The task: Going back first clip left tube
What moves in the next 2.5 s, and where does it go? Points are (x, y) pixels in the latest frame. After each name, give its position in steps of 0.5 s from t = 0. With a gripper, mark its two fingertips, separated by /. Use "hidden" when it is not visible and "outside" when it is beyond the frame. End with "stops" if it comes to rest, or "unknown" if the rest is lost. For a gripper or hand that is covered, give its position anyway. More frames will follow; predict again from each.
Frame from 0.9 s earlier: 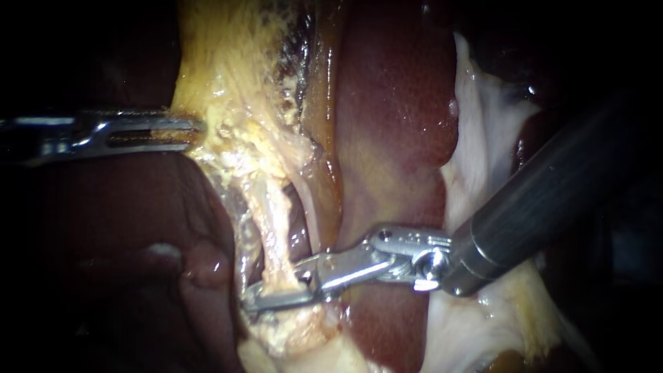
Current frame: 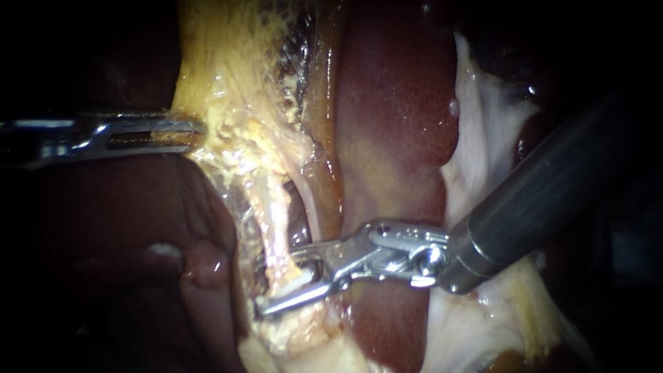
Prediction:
left gripper: (202, 126)/(200, 147) (203, 126)/(201, 147) (204, 126)/(202, 147) (210, 129)/(208, 149) (216, 131)/(213, 151) (220, 133)/(217, 152)
right gripper: (257, 266)/(258, 312) (270, 258)/(271, 313) (278, 264)/(293, 324) (314, 232)/(328, 297) (350, 199)/(362, 269) (372, 179)/(383, 253)

